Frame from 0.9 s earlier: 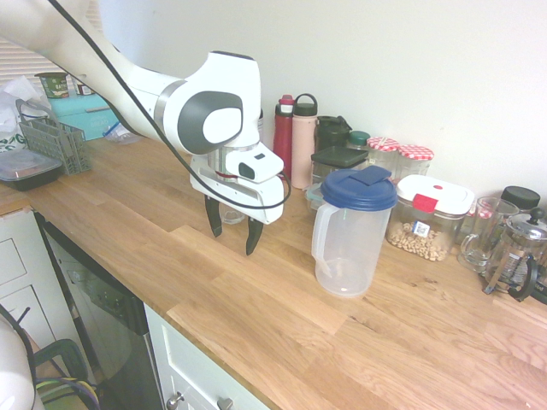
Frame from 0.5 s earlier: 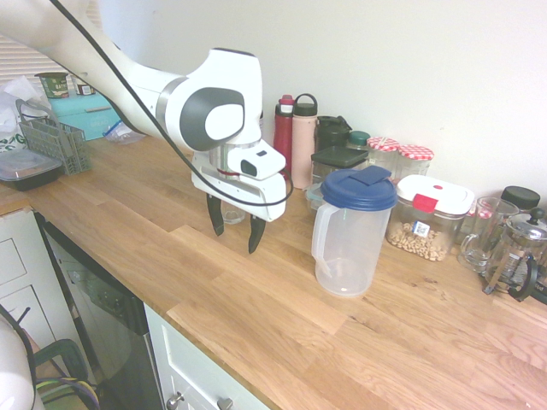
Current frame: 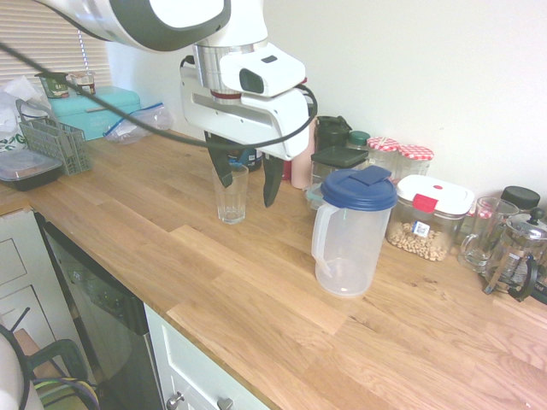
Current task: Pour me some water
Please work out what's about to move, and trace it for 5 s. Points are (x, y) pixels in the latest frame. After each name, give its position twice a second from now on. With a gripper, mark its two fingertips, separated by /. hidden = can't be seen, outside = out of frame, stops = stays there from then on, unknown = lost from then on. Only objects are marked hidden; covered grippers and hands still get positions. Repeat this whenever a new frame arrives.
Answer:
clear plastic pitcher with blue lid: (353, 231) (353, 231) (353, 231) (353, 231) (353, 231) (352, 231) (322, 211) (253, 180) (233, 170) (250, 170) (262, 170)
gripper: (266, 198)/(229, 181) (306, 235)/(266, 216) (344, 243)/(304, 225) (346, 238)/(312, 220) (337, 235)/(318, 226) (329, 233)/(324, 230) (309, 204)/(304, 202) (243, 163)/(238, 163) (229, 144)/(224, 145) (260, 135)/(256, 136) (266, 135)/(263, 137)

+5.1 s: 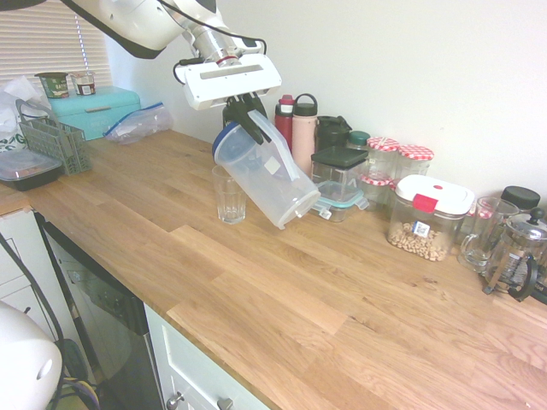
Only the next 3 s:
clear plastic pitcher with blue lid: (265, 170) (263, 166) (273, 150) (316, 184) (350, 207) (366, 220) (373, 232)
gripper: (266, 134)/(263, 135) (263, 134)/(260, 135) (272, 110)/(267, 111) (314, 153)/(309, 153) (345, 199)/(339, 198) (350, 217)/(345, 215) (354, 237)/(349, 234)

